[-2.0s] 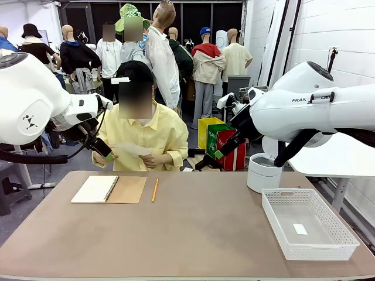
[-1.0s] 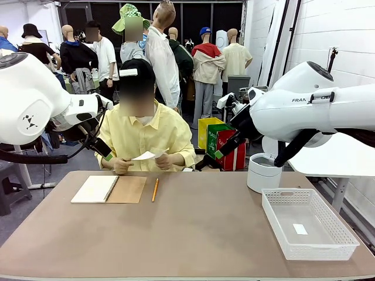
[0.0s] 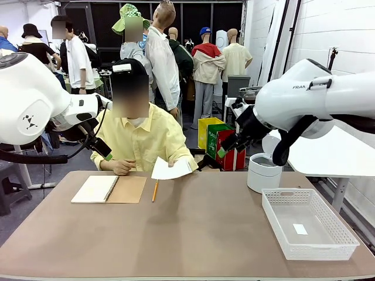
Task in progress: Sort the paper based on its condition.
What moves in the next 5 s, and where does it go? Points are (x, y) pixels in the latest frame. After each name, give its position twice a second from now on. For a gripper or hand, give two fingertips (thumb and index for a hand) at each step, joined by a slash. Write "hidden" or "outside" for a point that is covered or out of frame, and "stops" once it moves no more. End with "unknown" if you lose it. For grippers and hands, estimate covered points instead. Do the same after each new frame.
white paper sheet: (172, 169) (178, 172) (180, 173) (182, 172) (183, 173) (183, 173) (184, 173) (185, 173) (185, 174) (186, 176) (189, 184)
hand on the right: (170, 166)/(174, 172) (175, 168)/(179, 174) (177, 170)/(181, 174) (178, 169)/(182, 174) (179, 169)/(183, 174) (179, 170)/(183, 174) (180, 170)/(184, 174) (180, 170)/(184, 174) (180, 171)/(184, 175) (180, 170)/(184, 175) (178, 167)/(177, 174)
robot's right gripper: (237, 152)/(220, 155) (239, 162)/(220, 161) (239, 162)/(221, 161) (230, 179)/(213, 168) (214, 186)/(200, 171) (214, 184)/(200, 169) (210, 181)/(196, 166) (204, 180)/(194, 167) (199, 178)/(194, 170) (195, 175)/(195, 175) (198, 177)/(198, 177)

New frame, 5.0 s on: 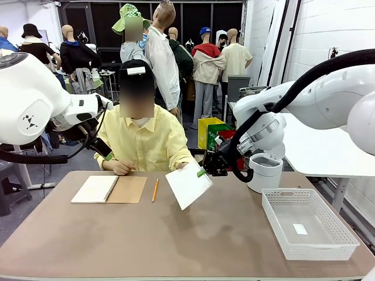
white paper sheet: (189, 184) (222, 189) (259, 193) (283, 195) (286, 200) (288, 211) (292, 216) (296, 221) (299, 227) stops
orange pencil: (155, 190) (155, 190) (153, 185) (142, 173) (117, 160) (97, 164) (92, 172) (87, 180) stops
hand on the left: (135, 166)/(135, 169) (134, 165)/(135, 169) (132, 162)/(132, 168) (128, 159)/(130, 165) (115, 159)/(119, 160) (98, 165)/(102, 164) (98, 177)/(101, 178) (97, 189)/(100, 192) stops
hand on the right: (178, 167)/(177, 174) (164, 176)/(169, 184) (155, 177)/(159, 183) (143, 169)/(145, 173) (131, 160)/(130, 165) (127, 169)/(124, 177) (122, 173)/(115, 184) (117, 177)/(106, 191) (115, 177)/(103, 194) stops
robot's right gripper: (198, 177)/(198, 177) (227, 179)/(226, 179) (266, 183)/(266, 183) (288, 183)/(288, 183) (290, 189)/(290, 188) (285, 201)/(285, 201) (298, 212)/(298, 212) (309, 218)/(304, 218) (321, 217)/(301, 218) (330, 208)/(301, 210) (330, 208)/(301, 210)

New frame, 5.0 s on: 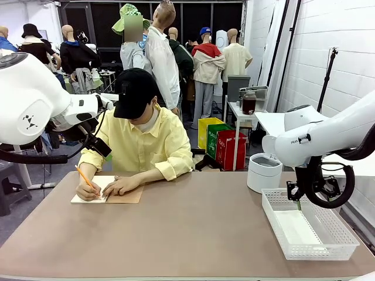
robot's right gripper: (330, 208)/(301, 210) (330, 207)/(301, 209) (309, 180)/(282, 181) (280, 159)/(257, 160) (268, 152)/(247, 157) (266, 151)/(246, 156) (246, 146)/(230, 152) (240, 147)/(227, 156) stops

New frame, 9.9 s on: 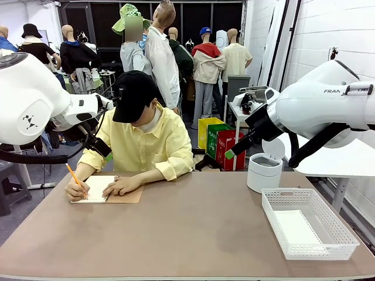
hand on the left: (84, 191)/(87, 194) (84, 191)/(87, 193) (81, 191)/(85, 193) (79, 191)/(82, 193) (81, 192)/(84, 193) (81, 192)/(84, 193) (81, 192)/(84, 193) (81, 191)/(83, 193) (79, 191)/(82, 193) (79, 191)/(82, 193) (76, 191)/(80, 192)

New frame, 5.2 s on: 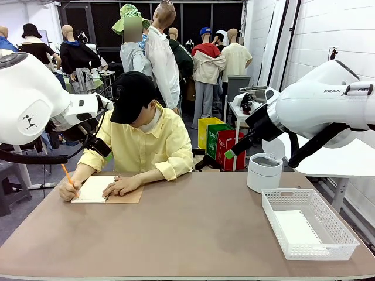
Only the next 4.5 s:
orange pencil: (70, 181) (70, 181) (70, 181) (70, 181) (70, 181) (70, 181) (70, 181) (69, 181) (70, 181) (83, 179)
hand on the left: (75, 191)/(79, 192) (77, 192)/(80, 193) (75, 191)/(78, 193) (76, 191)/(79, 193) (75, 191)/(78, 193) (74, 192)/(77, 193) (75, 191)/(78, 192) (73, 191)/(76, 192) (72, 192)/(75, 191) (73, 186)/(77, 184)

